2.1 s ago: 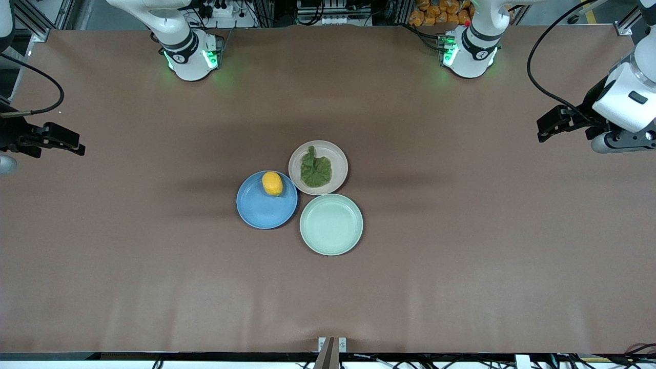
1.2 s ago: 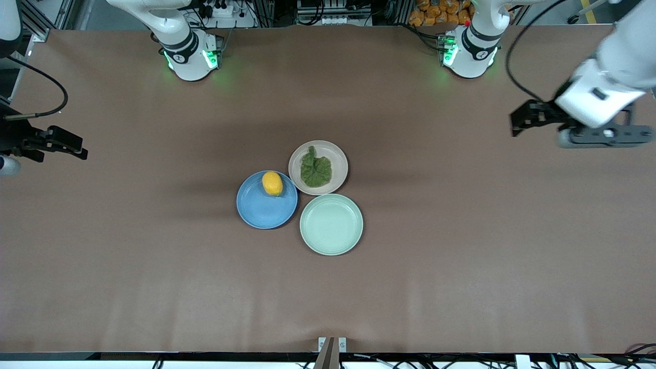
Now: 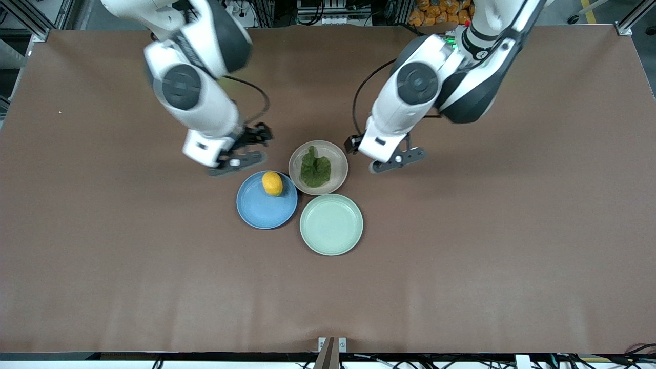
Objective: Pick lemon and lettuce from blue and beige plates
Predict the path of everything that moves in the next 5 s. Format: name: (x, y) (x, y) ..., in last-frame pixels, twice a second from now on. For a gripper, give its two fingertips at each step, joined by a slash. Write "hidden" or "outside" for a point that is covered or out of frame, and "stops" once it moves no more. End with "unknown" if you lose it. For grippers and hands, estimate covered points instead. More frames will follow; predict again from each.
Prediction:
yellow lemon: (273, 183) (273, 183) (273, 183) (273, 183) (273, 183) (272, 184) (268, 186) (257, 189) (221, 193) (168, 194) (156, 184)
robot's left gripper: (355, 153)/(385, 143) (347, 163)/(372, 151) (334, 170)/(358, 156) (323, 171)/(346, 157) (317, 167)/(340, 154) (315, 169)/(337, 157) (314, 170)/(335, 159) (314, 169)/(334, 159) stops
robot's right gripper: (232, 154)/(264, 144) (263, 166)/(290, 156) (264, 173)/(290, 163) (255, 180)/(281, 172) (256, 183)/(281, 175) (255, 185)/(278, 178) (257, 185)/(275, 180) (253, 189)/(270, 184) (202, 197)/(221, 191) (152, 193)/(172, 188) (143, 178)/(161, 176)

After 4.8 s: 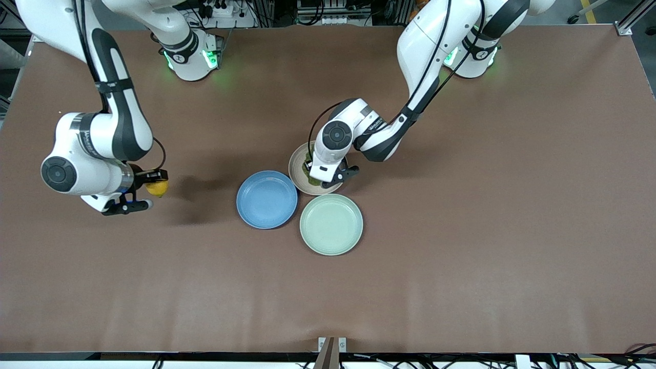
green lettuce leaf: (317, 169) (317, 169) (316, 169) (321, 174) (329, 182) (340, 190) (349, 196) (363, 205) (417, 210) (468, 207) (477, 204)
robot's left gripper: (317, 167)/(329, 160) (318, 167)/(328, 162) (322, 165)/(325, 163) (324, 164)/(324, 164) (331, 171)/(332, 171) (340, 181)/(341, 181) (348, 190)/(348, 190) (359, 199)/(360, 199) (421, 212)/(422, 212) (486, 206)/(486, 206) (483, 200)/(485, 200)
robot's right gripper: (146, 180)/(164, 177) (144, 179)/(162, 177) (139, 183)/(165, 180) (117, 192)/(147, 188) (70, 164)/(106, 157) (50, 134)/(90, 125) (47, 133)/(90, 124) (42, 133)/(86, 125) (38, 129)/(82, 126) (29, 128)/(74, 126) (30, 128)/(75, 126)

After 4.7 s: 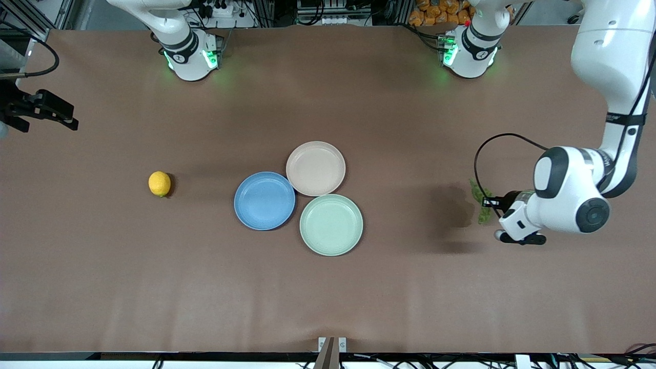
green lettuce leaf: (482, 202) (472, 205) (462, 209) stops
robot's left gripper: (488, 201)/(489, 201) (479, 200)/(489, 201) (489, 206)/(520, 208) (518, 190)/(555, 193) (543, 165)/(587, 167) (547, 162)/(592, 164) (563, 149)/(610, 149) (561, 141)/(609, 141) (560, 138)/(606, 138) (558, 138)/(604, 138) (553, 137)/(598, 138)
robot's right gripper: (30, 128)/(75, 126) (29, 129)/(74, 128) (27, 132)/(73, 130) (24, 133)/(70, 131) (22, 133)/(68, 132) (22, 133)/(68, 132) (22, 133)/(68, 132) (22, 135)/(68, 134) (24, 136)/(70, 134) (28, 139)/(73, 138) (25, 144)/(71, 142)

